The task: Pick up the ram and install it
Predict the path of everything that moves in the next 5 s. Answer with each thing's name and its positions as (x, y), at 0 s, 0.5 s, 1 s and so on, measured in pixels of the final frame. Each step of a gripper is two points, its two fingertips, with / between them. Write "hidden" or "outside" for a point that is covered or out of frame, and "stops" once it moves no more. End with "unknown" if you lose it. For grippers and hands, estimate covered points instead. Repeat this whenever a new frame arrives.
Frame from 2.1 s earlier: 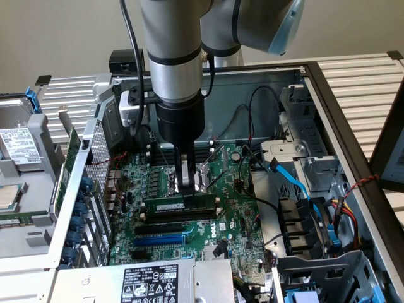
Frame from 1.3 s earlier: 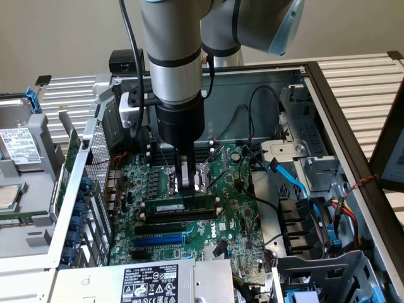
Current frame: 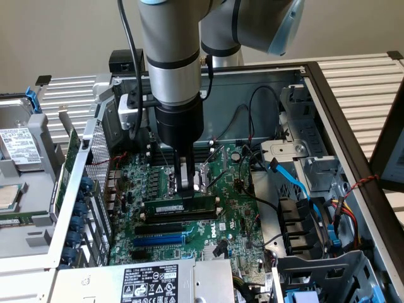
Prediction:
black robot gripper: (188, 208)/(187, 206) (188, 209)/(187, 206) (188, 209)/(187, 207) (188, 210)/(187, 207) (188, 210)/(187, 207) (188, 211)/(187, 208) (188, 211)/(187, 209) (185, 212)/(185, 209) (183, 210)/(183, 208) (183, 205)/(183, 203) (182, 200)/(182, 198)

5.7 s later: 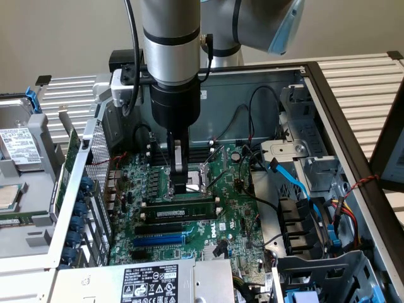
black robot gripper: (181, 193)/(181, 191) (180, 192)/(180, 190) (180, 193)/(180, 190) (180, 194)/(180, 192) (180, 198)/(180, 196) (181, 201)/(181, 199) (181, 203)/(181, 201) (182, 205)/(182, 203) stops

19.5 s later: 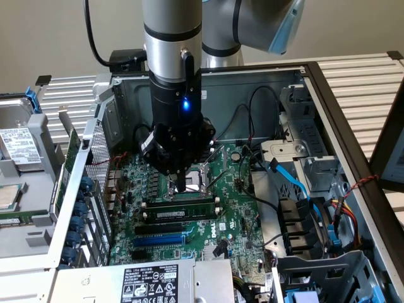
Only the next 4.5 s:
black robot gripper: (180, 192)/(183, 191) (180, 192)/(183, 191) (180, 192)/(183, 191) (181, 192)/(184, 191) (182, 192)/(185, 192) (183, 192)/(186, 192) (185, 192)/(188, 192) (188, 192)/(191, 192) (191, 192)/(194, 192) (196, 192)/(200, 192)

